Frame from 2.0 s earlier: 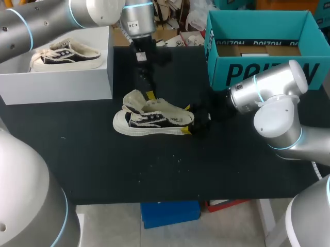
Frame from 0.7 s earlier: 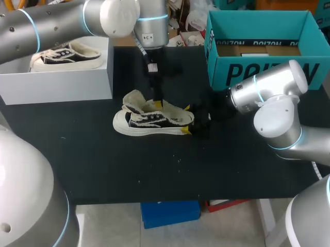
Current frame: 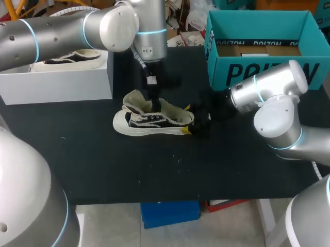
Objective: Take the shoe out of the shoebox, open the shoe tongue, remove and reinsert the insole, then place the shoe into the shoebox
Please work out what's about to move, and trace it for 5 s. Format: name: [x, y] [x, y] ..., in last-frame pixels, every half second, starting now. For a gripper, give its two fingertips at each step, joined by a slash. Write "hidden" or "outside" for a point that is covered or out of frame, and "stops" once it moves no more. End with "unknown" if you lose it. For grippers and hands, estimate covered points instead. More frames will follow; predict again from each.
robot's left gripper: [158, 120]/[158, 120] [159, 127]/[159, 127] [159, 128]/[159, 128] [157, 128]/[157, 132] [155, 127]/[156, 132] [150, 125]/[150, 130] [150, 122]/[150, 126] [153, 126]/[153, 126] [152, 121]/[152, 121] [151, 118]/[151, 118] [150, 115]/[150, 115]

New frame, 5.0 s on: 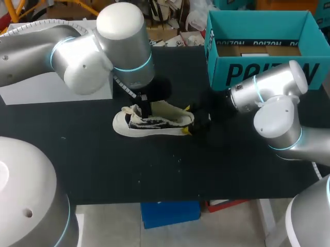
robot's left gripper: [150, 115]/[150, 115] [153, 110]/[153, 110] [156, 109]/[156, 109] [158, 108]/[158, 108] [162, 116]/[162, 116] [163, 125]/[163, 125] [164, 131]/[164, 131] [165, 128]/[165, 130] [162, 127]/[163, 131] [159, 127]/[159, 131] [155, 124]/[155, 130]

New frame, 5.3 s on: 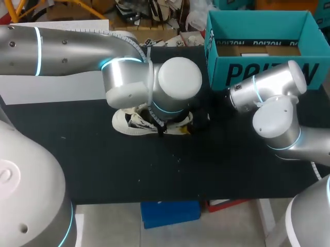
robot's left gripper: [154, 121]/[155, 126] [152, 119]/[153, 123] [155, 121]/[155, 121] [153, 116]/[153, 116] [153, 118]/[153, 119] [155, 119]/[155, 119] [155, 118]/[155, 118] [156, 117]/[156, 119] [157, 115]/[157, 122] [157, 118]/[158, 125] [162, 117]/[162, 129]

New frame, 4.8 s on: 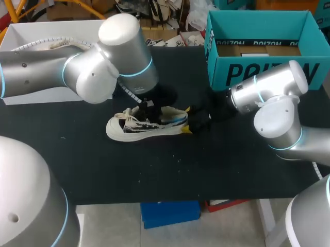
blue insole: [151, 123] [151, 123] [152, 122] [156, 117] [159, 111] [162, 105] [168, 91] [169, 86] [171, 80] [171, 75] [170, 71]
robot's left gripper: [161, 118]/[162, 129] [164, 118]/[164, 127] [171, 118]/[172, 126] [174, 120]/[175, 122] [174, 114]/[174, 116] [182, 100]/[183, 103] [191, 83]/[191, 85] [180, 73]/[179, 75] [175, 61]/[174, 63] [178, 53]/[177, 55] [179, 48]/[178, 50]

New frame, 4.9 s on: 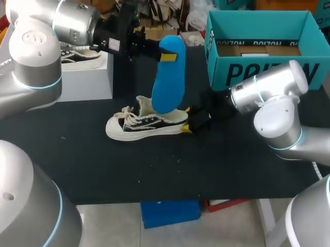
blue insole: [169, 76] [175, 51] [185, 42] [190, 40] stops
robot's left gripper: [177, 54]/[177, 56] [180, 23]/[180, 24] [189, 12]/[188, 13] [195, 7]/[195, 8] stops
robot's right gripper: [181, 129]/[182, 117] [181, 129]/[182, 117] [181, 129]/[182, 117] [181, 129]/[182, 117] [192, 123]/[191, 103] [194, 119]/[188, 98] [188, 119]/[180, 99] [180, 118]/[172, 99] [176, 119]/[169, 101] [175, 119]/[167, 101] [177, 119]/[173, 101]

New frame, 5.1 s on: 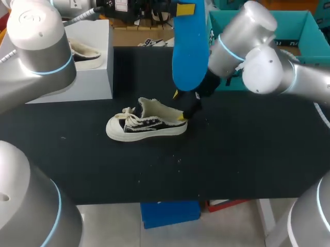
black and white canvas sneaker: [146, 121] [146, 121] [146, 121] [146, 121] [146, 121] [146, 121] [146, 121] [146, 121] [148, 120] [150, 117] [153, 114]
robot's right gripper: [178, 120]/[174, 102] [179, 123]/[177, 105] [179, 128]/[176, 110] [180, 130]/[178, 112] [185, 118]/[181, 100] [172, 115]/[165, 96] [161, 115]/[154, 96] [154, 120]/[146, 102] [150, 119]/[145, 105] [149, 113]/[148, 112] [155, 110]/[155, 109]

